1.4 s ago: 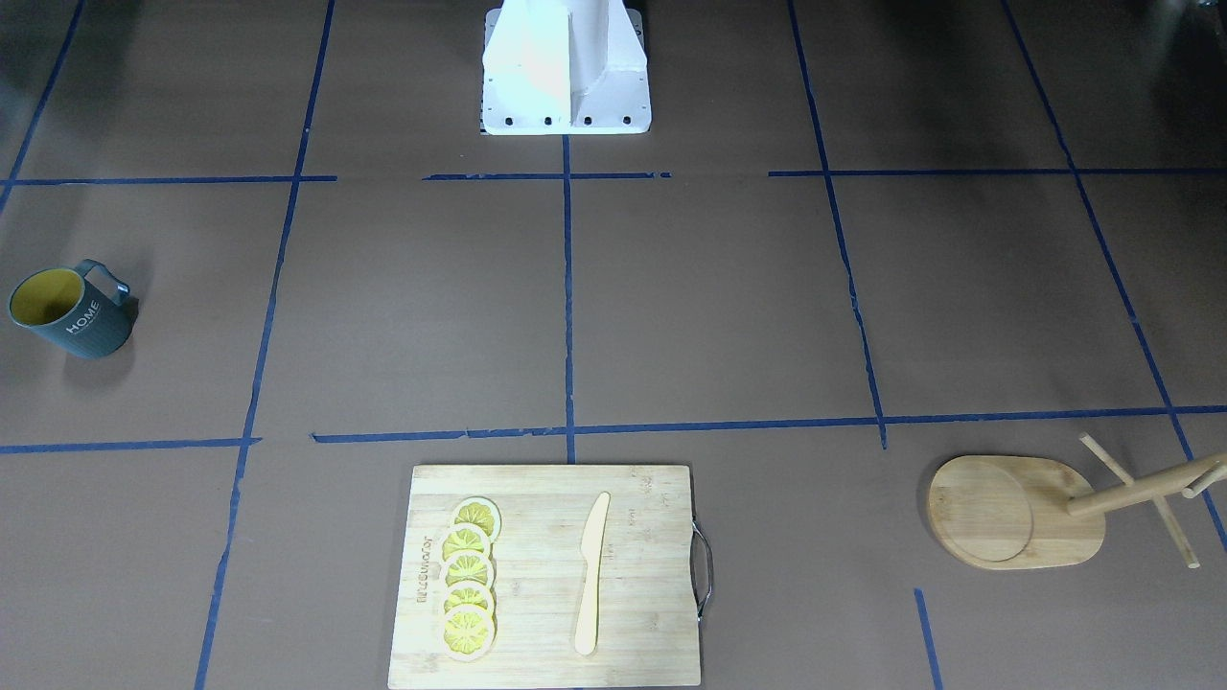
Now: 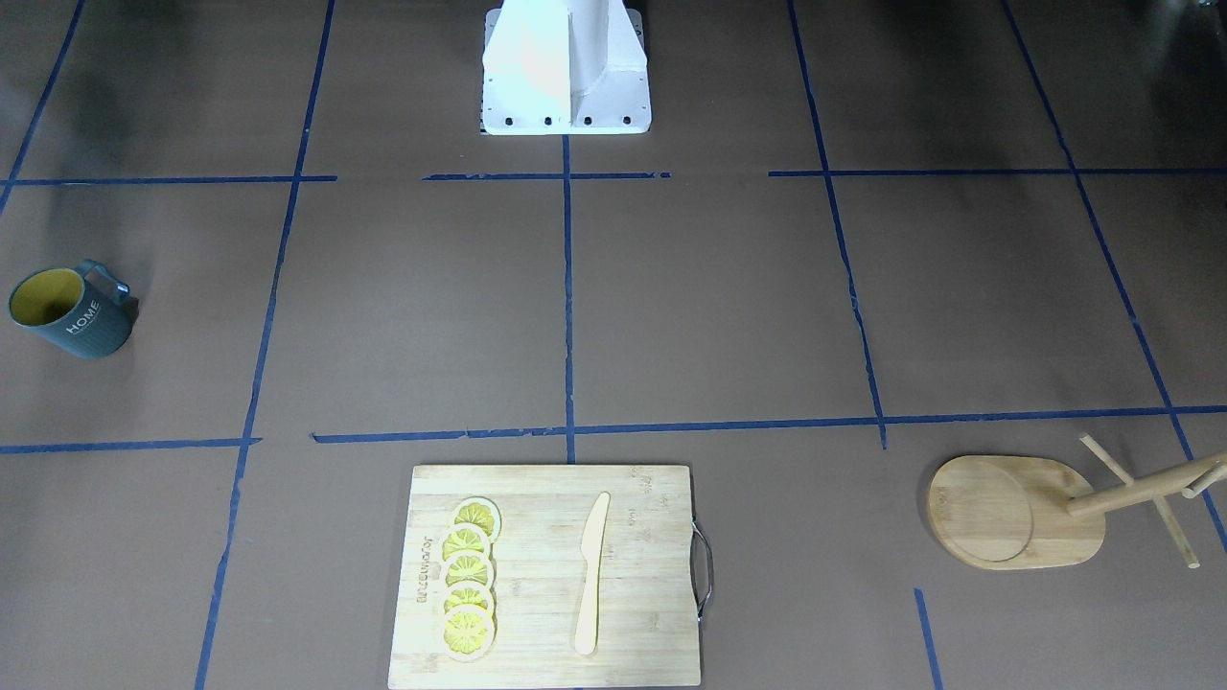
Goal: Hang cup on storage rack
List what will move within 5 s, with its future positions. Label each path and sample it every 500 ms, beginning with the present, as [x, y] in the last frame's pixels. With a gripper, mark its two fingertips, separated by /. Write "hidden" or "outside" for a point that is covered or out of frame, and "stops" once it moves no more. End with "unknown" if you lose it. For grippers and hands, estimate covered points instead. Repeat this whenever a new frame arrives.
blue mug with yellow interior: [75, 310] [75, 310] [75, 310] [75, 310] [75, 310] [75, 310] [87, 309] [115, 309] [187, 310] [282, 306] [393, 297]
robot's right gripper: outside outside [16, 283]/outside [36, 287]/outside [51, 297]/outside [67, 311]/outside [55, 323]/[30, 335] [60, 321]/[56, 323] [126, 325]/[122, 326] [261, 313]/[258, 315] [402, 286]/[398, 287]

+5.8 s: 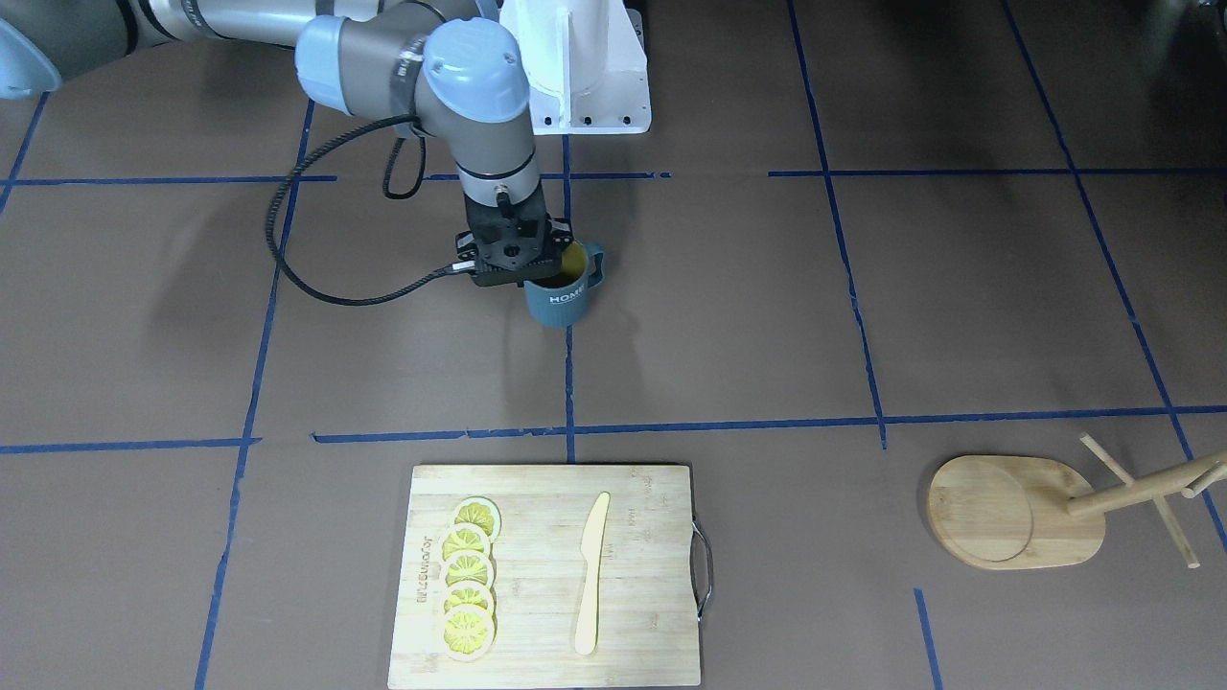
robot's left gripper: outside outside outside outside outside outside outside/[1225, 213] outside/[1181, 220] [1150, 271]/[1079, 216] [986, 279]/[937, 218] [808, 286]/[766, 231]
robot's right gripper: [527, 281]/[523, 281] [540, 285]/[537, 285] [553, 281]/[541, 283] [580, 265]/[513, 276] [502, 300]/[418, 316] [252, 350]/[157, 380] [23, 328]/outside outside outside stops

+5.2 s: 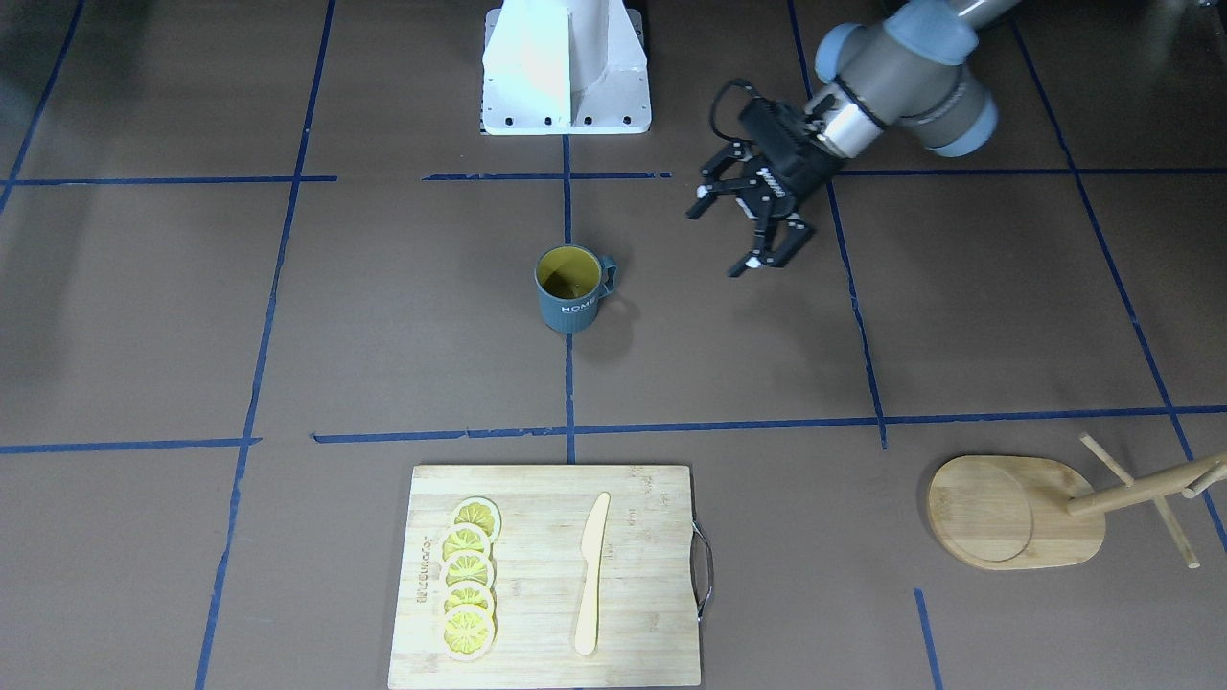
blue mug with yellow interior: [571, 289] [571, 289] [571, 289] [569, 289] [566, 288] [583, 302] [622, 330] [661, 358] [804, 415] [992, 485] [1105, 521]
robot's left gripper: [737, 277]/[699, 224] [660, 282]/[628, 230] [633, 290]/[603, 240] [610, 299]/[582, 254] [599, 293]/[585, 272] [591, 284]/[583, 273] [596, 289]/[585, 278] [631, 310]/[625, 304] [778, 391]/[784, 390] [972, 457]/[993, 461] [1078, 480]/[1104, 485]

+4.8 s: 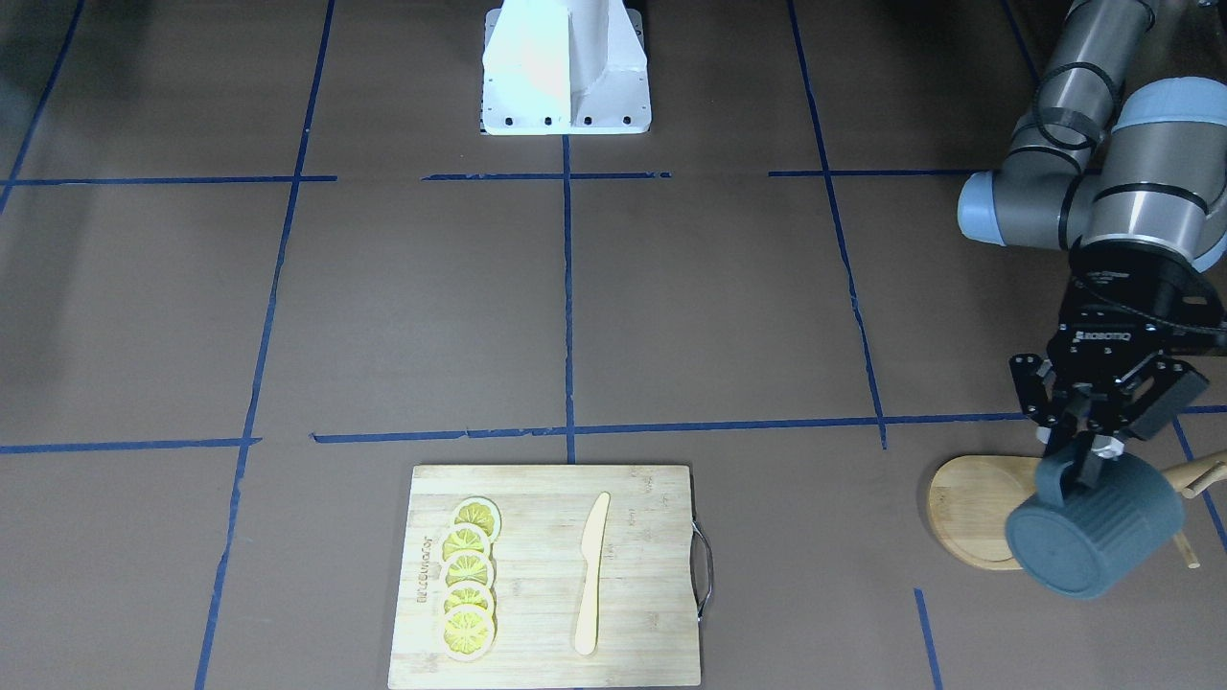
blue mug with yellow interior: [1095, 523] [1116, 519] [1138, 515] [1160, 510] [1164, 504] stops
robot's left gripper: [1045, 479]/[1070, 484] [1094, 468]/[1121, 473] [1114, 465]/[1140, 469] [1134, 471]/[1160, 475] [1139, 462]/[1164, 466] [1137, 463]/[1165, 467] [1107, 438]/[1215, 451] [1133, 367]/outside [1163, 272]/outside [1120, 266]/[1159, 229] [1130, 302]/[1096, 270]

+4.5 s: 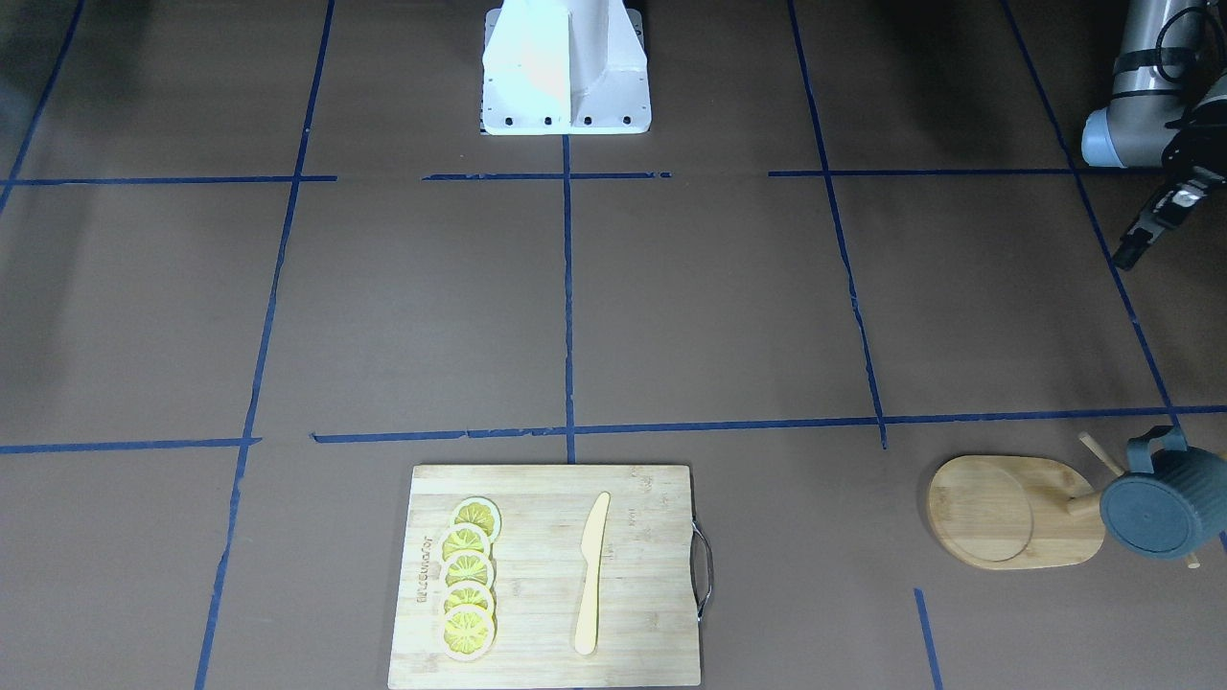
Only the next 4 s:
robot's left gripper: [1120, 266]/[1160, 229] [1129, 302]/[1096, 269] [1210, 336]/[1135, 315] outside outside outside outside stops

